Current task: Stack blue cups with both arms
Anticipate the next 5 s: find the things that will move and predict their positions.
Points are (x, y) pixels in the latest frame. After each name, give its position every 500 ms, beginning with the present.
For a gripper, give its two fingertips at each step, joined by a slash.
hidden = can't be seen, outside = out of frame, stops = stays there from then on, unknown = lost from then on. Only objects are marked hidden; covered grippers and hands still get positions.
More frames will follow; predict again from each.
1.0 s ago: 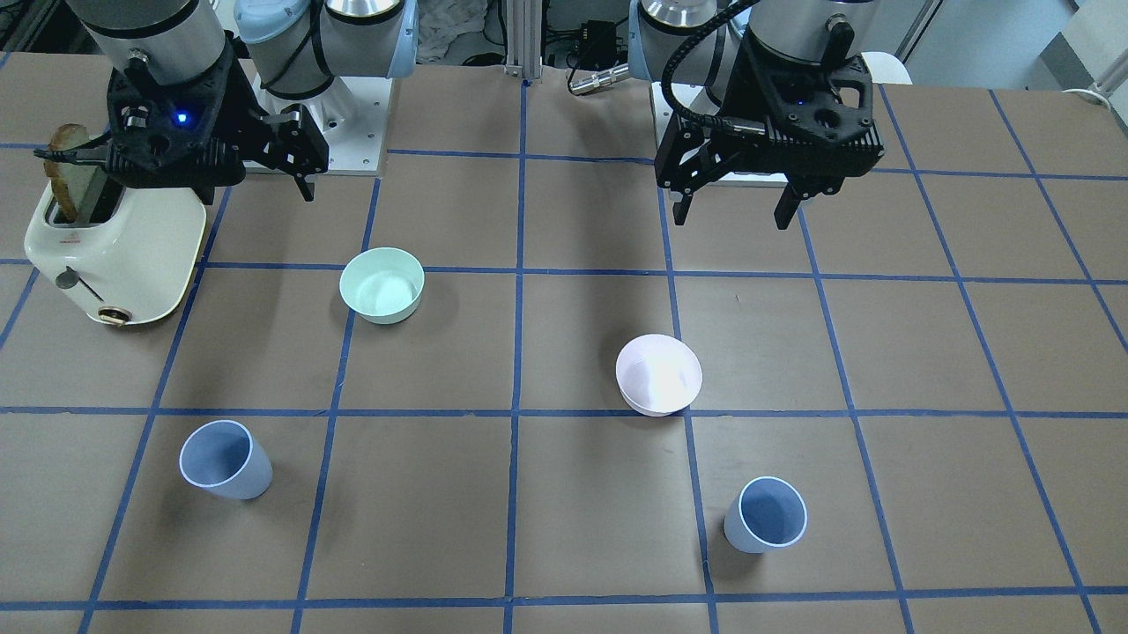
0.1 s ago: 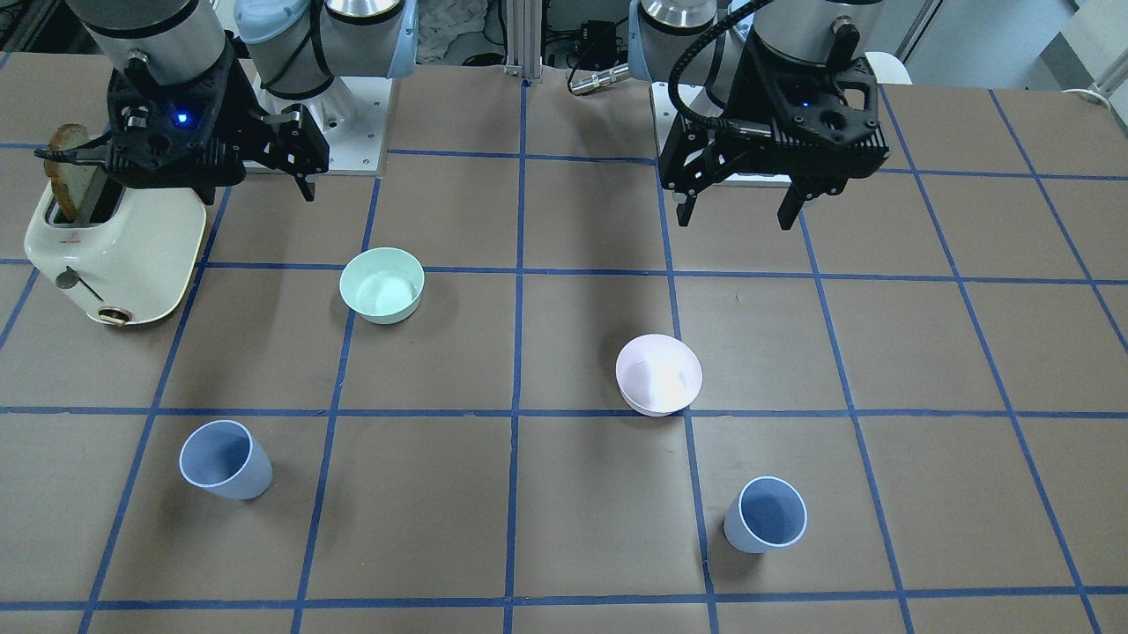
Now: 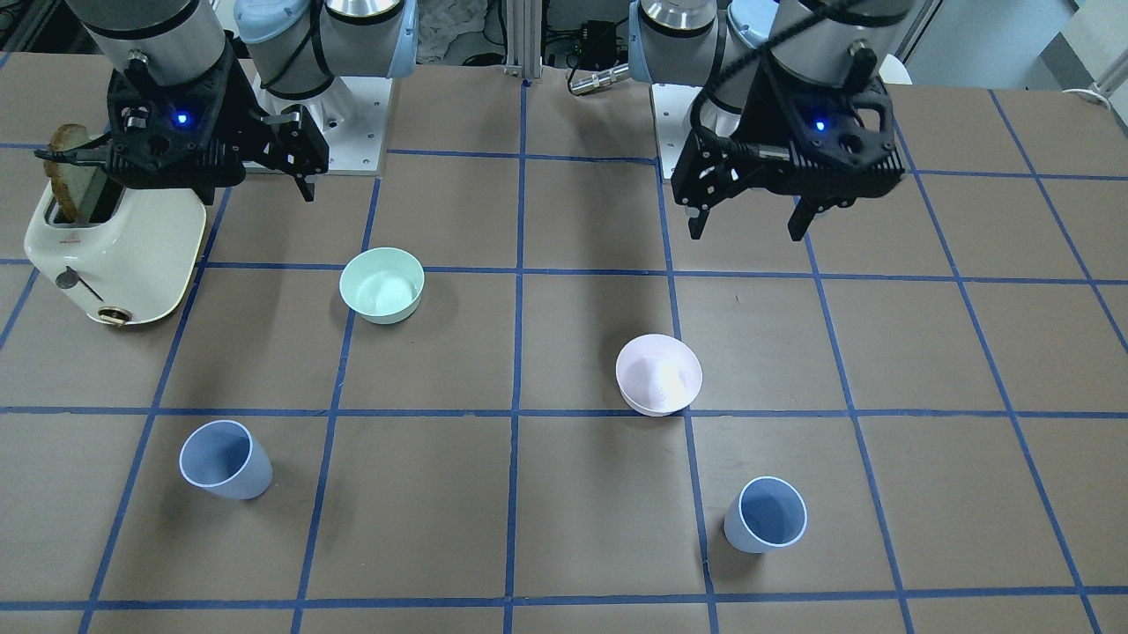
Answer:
blue cup: (226, 460) (226, 460) (226, 460) (226, 460) (226, 460) (226, 460) (226, 460) (226, 456) (227, 451) (221, 394) (314, 324)
blue cup: (765, 514) (765, 514) (765, 514) (765, 515) (769, 521) (661, 455) (553, 389) (522, 350) (524, 322) stops
robot's left gripper: (787, 238)/(696, 236) (804, 399)/(721, 398) (791, 512)/(713, 497) (775, 522)/(718, 509) (745, 523)/(742, 522) (641, 489)/(637, 489) (508, 404)/(504, 404) (502, 336)/(499, 336) (515, 331)/(489, 333) (567, 341)/(497, 349) (708, 314)/(625, 318)
robot's right gripper: (308, 197)/(217, 200) (304, 205)/(213, 208) (243, 275)/(150, 283) (183, 419)/(88, 430) (199, 474)/(113, 486) (226, 457)/(148, 469) (232, 441)/(156, 452) (232, 444)/(178, 451) (201, 448)/(196, 448) (185, 399)/(181, 399) (248, 303)/(243, 303)

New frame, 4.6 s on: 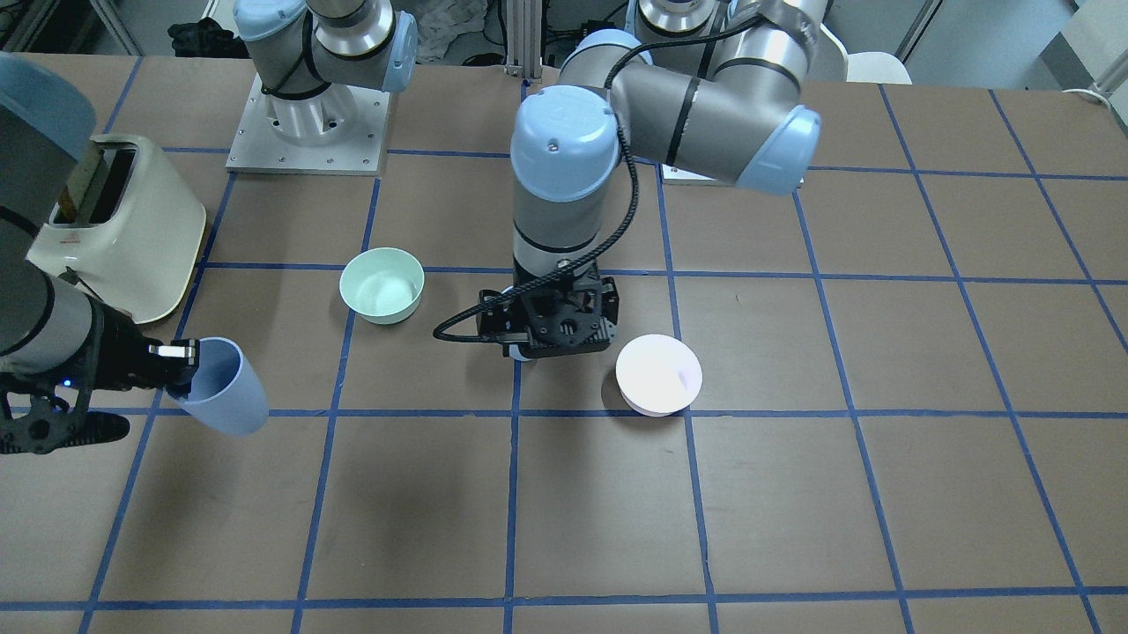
blue cup: (220, 386) (329, 314) (429, 265) (507, 273) (520, 276) (522, 279) (522, 287) (523, 295) stops
robot's left gripper: (582, 342)/(510, 350) (727, 302)/(644, 306) (772, 218)/(683, 218) (786, 221)/(697, 220) (797, 219)/(707, 220) stops
robot's right gripper: (189, 384)/(185, 385) (266, 292)/(262, 292) (419, 249)/(415, 249) (484, 262)/(481, 262) (487, 263)/(484, 263) (495, 266)/(491, 266) (498, 268)/(485, 267) (512, 274)/(448, 270) (400, 281)/(319, 273) (334, 224)/(248, 217) (330, 215)/(242, 211)

